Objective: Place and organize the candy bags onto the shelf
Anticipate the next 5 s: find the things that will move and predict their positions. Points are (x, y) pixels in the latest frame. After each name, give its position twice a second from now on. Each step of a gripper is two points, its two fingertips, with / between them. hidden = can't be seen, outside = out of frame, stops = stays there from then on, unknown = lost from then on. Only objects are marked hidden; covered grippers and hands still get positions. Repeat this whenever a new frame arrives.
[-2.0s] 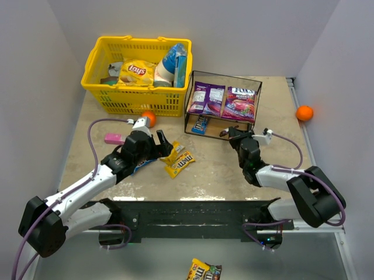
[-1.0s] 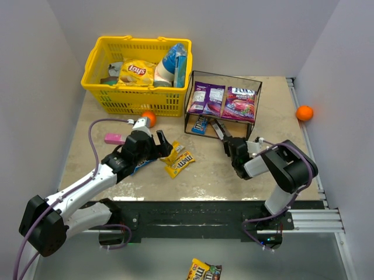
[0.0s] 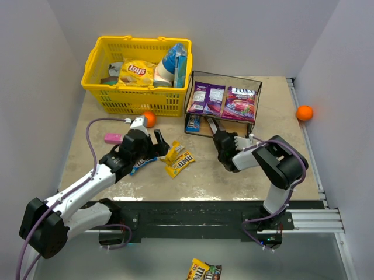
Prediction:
yellow M&M's bag: (180, 164) (180, 164) (180, 164) (180, 164) (180, 164) (180, 164) (180, 164) (179, 163) (185, 166) (205, 162) (207, 163)
robot's left gripper: (151, 148)/(168, 146) (151, 148)/(168, 145) (151, 148)/(168, 145) (151, 148)/(168, 145) (150, 147)/(168, 145) (151, 147)/(168, 145) (151, 152)/(168, 149) (150, 156)/(167, 154) (151, 156)/(168, 154) (161, 161)/(175, 160) (171, 164)/(185, 165)
robot's right gripper: (218, 131)/(218, 131) (203, 124)/(206, 131) (203, 132)/(205, 135) (203, 134)/(204, 135) (203, 133)/(205, 135) (200, 131)/(204, 138) (188, 157)/(195, 163) (183, 162)/(187, 166) (191, 166)/(191, 166) (211, 160)/(211, 160) (212, 159)/(222, 161)

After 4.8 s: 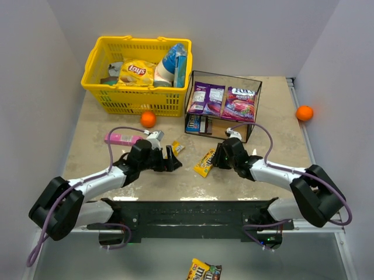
yellow M&M's bag: (207, 163) (207, 163) (209, 165) (214, 167) (218, 169) (218, 168) (219, 167) (219, 167) (219, 166) stops
robot's left gripper: (168, 163)/(181, 164) (179, 159)/(189, 161) (187, 160)/(193, 161) (196, 162)/(201, 164) (201, 160)/(204, 161) (205, 171)/(206, 171) (209, 175)/(209, 176) (212, 161)/(214, 162) (214, 155)/(216, 156) stops
robot's right gripper: (212, 161)/(217, 161) (212, 168)/(220, 172) (203, 174)/(204, 175) (216, 180)/(218, 181) (227, 175)/(229, 176) (230, 160)/(230, 161) (222, 150)/(226, 152) (230, 157)/(241, 164) (225, 171)/(234, 179) (223, 173)/(229, 180) (225, 170)/(228, 176)

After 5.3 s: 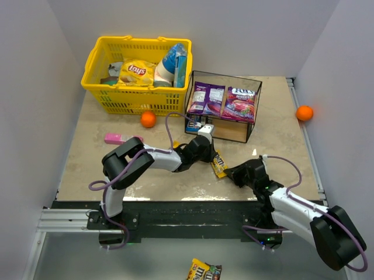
yellow M&M's bag: (218, 163) (219, 159) (221, 148) (224, 136) (224, 134) (221, 131) (221, 128) (218, 126) stops
robot's left gripper: (215, 154)/(216, 154) (206, 152)/(214, 154) (183, 152)/(194, 154) (176, 152)/(187, 154) (170, 152)/(182, 153) (167, 153)/(179, 154) (166, 152)/(178, 153) (164, 152)/(176, 153) stops
robot's right gripper: (224, 171)/(225, 172) (225, 167)/(225, 167) (226, 147)/(226, 147) (228, 133)/(228, 133) (227, 132)/(227, 132) (225, 136)/(225, 136) (225, 133)/(225, 133) (223, 135)/(223, 135) (221, 133)/(221, 133) (220, 128)/(221, 132) (218, 132)/(220, 139)

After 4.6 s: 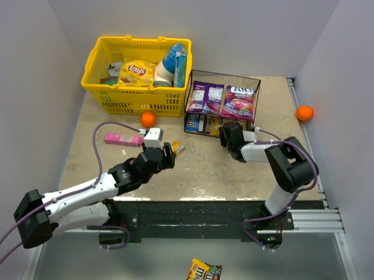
yellow M&M's bag: (174, 152) (174, 152) (174, 152) (174, 152) (180, 156) (184, 159) (184, 160) (184, 160) (185, 162) stops
robot's left gripper: (163, 153)/(175, 154) (162, 154)/(175, 154) (157, 154)/(172, 153) (164, 153)/(170, 152) (172, 156)/(177, 155) (176, 157)/(183, 156) (178, 147)/(185, 147) (180, 148)/(185, 148) (176, 153)/(181, 152) (173, 156)/(178, 155) (174, 155)/(178, 155)
robot's right gripper: (220, 128)/(221, 133) (219, 135)/(221, 142) (196, 151)/(204, 157) (181, 156)/(188, 159) (186, 158)/(193, 160) (193, 155)/(199, 157) (196, 162)/(205, 168) (184, 169)/(192, 174) (183, 166)/(189, 171) (189, 164)/(193, 168) (187, 163)/(188, 164)

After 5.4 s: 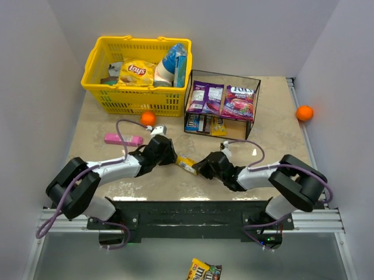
yellow M&M's bag: (186, 164) (219, 141) (226, 135) (229, 131) (232, 127) (229, 124) stops
blue M&M's bag: hidden (142, 163) (142, 163) (142, 163) (142, 163) (142, 163) (142, 163) (142, 163) (141, 163) (147, 162) (159, 165)
robot's left gripper: (168, 157)/(176, 156) (160, 145)/(174, 143) (158, 147)/(173, 145) (159, 149)/(174, 147) (157, 148)/(172, 147) (155, 147)/(170, 145) (155, 146)/(170, 144) (152, 147)/(168, 144) (133, 159)/(147, 153) (133, 163)/(143, 158) (164, 169)/(172, 169)
robot's right gripper: (193, 166)/(194, 166) (227, 147)/(227, 147) (240, 140)/(240, 140) (239, 135)/(239, 135) (236, 133)/(236, 134) (230, 128)/(231, 128) (229, 127)/(230, 132) (229, 135)/(232, 144) (212, 147)/(218, 152) (208, 152)/(214, 157) (203, 154)/(210, 158)

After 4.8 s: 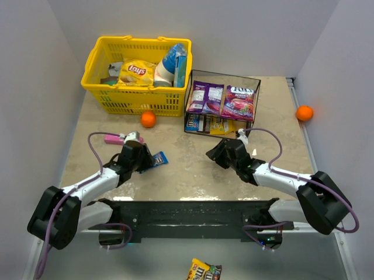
blue M&M's bag: (153, 162) (166, 167) (175, 172) (174, 174) (174, 174) (174, 174) (177, 171) (209, 147) (235, 140) (240, 135) (243, 132)
robot's left gripper: (146, 163)/(155, 160) (170, 171)/(178, 173) (166, 164)/(174, 165) (160, 175)/(166, 175) (159, 175)/(165, 175) (159, 175)/(165, 175) (152, 172)/(165, 171) (144, 159)/(163, 157) stops
robot's right gripper: (207, 153)/(213, 157) (196, 161)/(204, 164) (182, 162)/(190, 163) (179, 163)/(187, 163) (178, 167)/(186, 166) (180, 169)/(185, 168) (183, 170)/(183, 170) (216, 145)/(216, 145) (241, 145)/(241, 145) (244, 140)/(244, 140) (245, 138)/(245, 138)

